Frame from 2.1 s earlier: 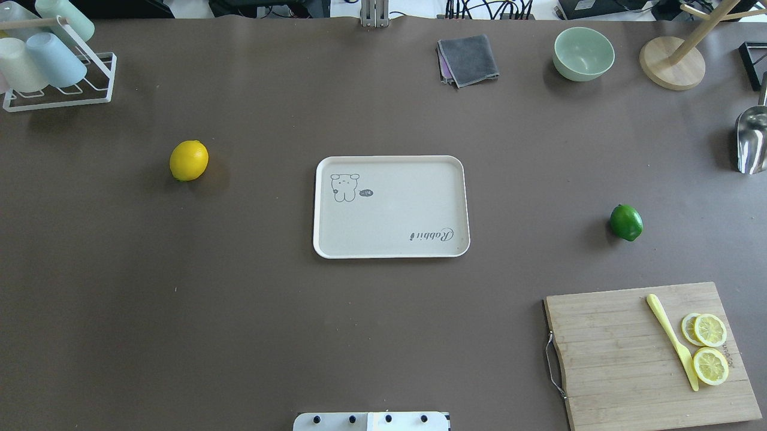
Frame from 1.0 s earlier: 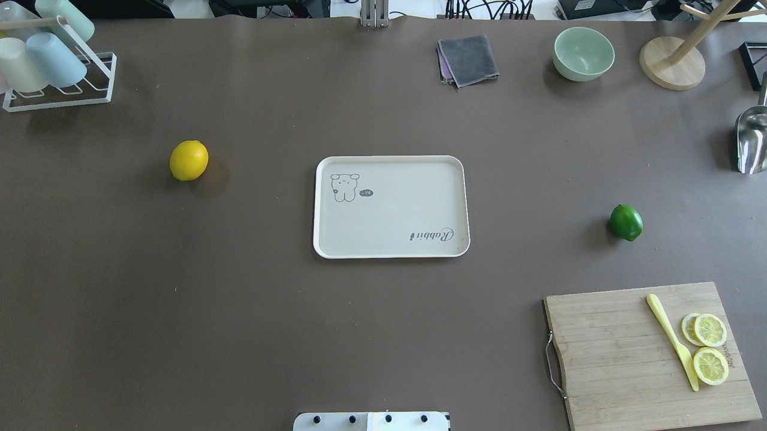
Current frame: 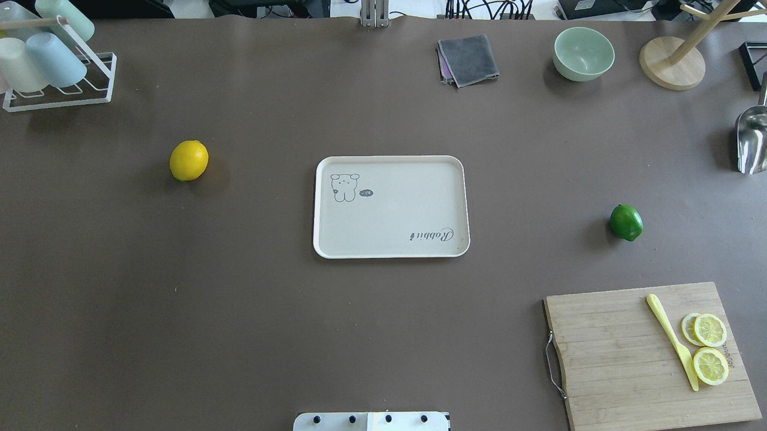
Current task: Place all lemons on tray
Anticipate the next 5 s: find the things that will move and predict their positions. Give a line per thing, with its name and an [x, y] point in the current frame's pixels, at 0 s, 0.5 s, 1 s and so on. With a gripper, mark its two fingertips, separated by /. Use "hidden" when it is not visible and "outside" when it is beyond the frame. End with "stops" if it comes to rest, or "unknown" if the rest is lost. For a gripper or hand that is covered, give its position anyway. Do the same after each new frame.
robot's left gripper: outside outside outside outside outside outside/[30, 87] [26, 89]/[67, 91] [61, 94]/[102, 94] [81, 96]/[122, 96] [95, 98]/[135, 99] [100, 100]/[140, 102]
robot's right gripper: outside outside outside [764, 139]/outside [718, 144]/[758, 133] [661, 161]/[700, 152] [626, 183]/[664, 176] [615, 208]/[654, 202] [611, 226]/[649, 219] [609, 233]/[645, 225] [606, 223]/[629, 218]

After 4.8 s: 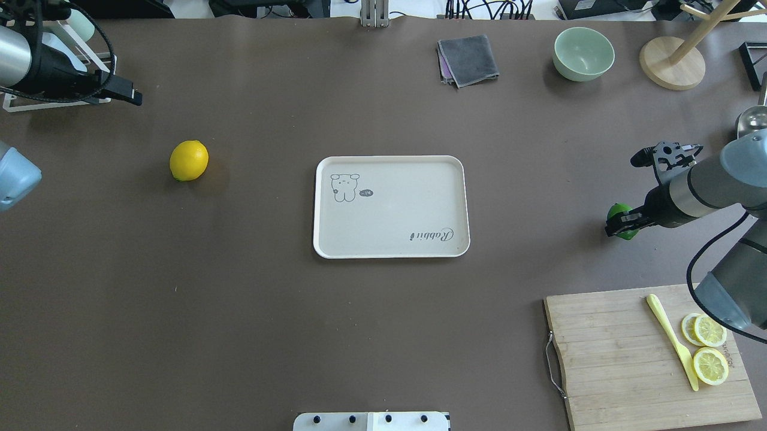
yellow lemon: [189, 160] [189, 160] [189, 160] [189, 160] [190, 161] [193, 161] [201, 156] [228, 141] [301, 154] [342, 177] [353, 191]
green lime: [623, 221] [620, 195] [608, 174] [593, 173] [580, 174] [573, 178] [564, 181] [551, 184] [510, 190] [457, 183] [425, 184]
robot's left gripper: [100, 100]/[140, 101] [108, 102]/[147, 103] [151, 128]/[189, 134] [172, 149]/[209, 158] [166, 150]/[202, 164] [171, 151]/[207, 162] [189, 154]/[216, 161] [217, 129]/[246, 134] [287, 145]/[318, 142] [335, 172]/[366, 168] [338, 184]/[370, 180]
robot's right gripper: [607, 231]/[632, 225] [604, 203]/[627, 200] [589, 184]/[615, 181] [569, 179]/[596, 178] [560, 182]/[586, 181] [554, 186]/[580, 185] [543, 189]/[570, 188] [533, 191]/[560, 190] [491, 199]/[518, 199] [436, 189]/[463, 189] [408, 189]/[433, 191]

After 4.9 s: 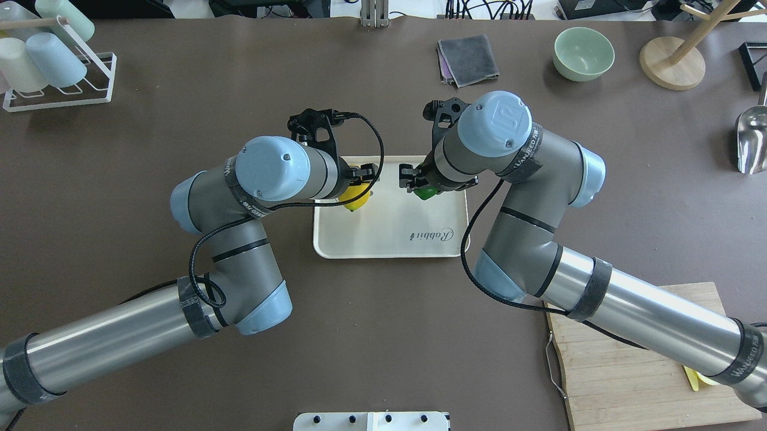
green lime: [425, 182] [422, 193] [422, 195] stops
robot's left gripper: [338, 182]/[369, 177] [336, 191]/[367, 188] [337, 190]/[369, 187] [319, 163]/[362, 160] [249, 127]/[291, 133] [135, 101]/[180, 111] [13, 101]/[62, 114] outside outside outside outside
robot's right gripper: [410, 188]/[435, 189] [407, 198]/[432, 199] [408, 205]/[436, 206] [403, 197]/[444, 199] [431, 161]/[474, 160] [491, 144]/[533, 139] [562, 135]/[606, 133] [712, 141]/[756, 134] outside outside outside

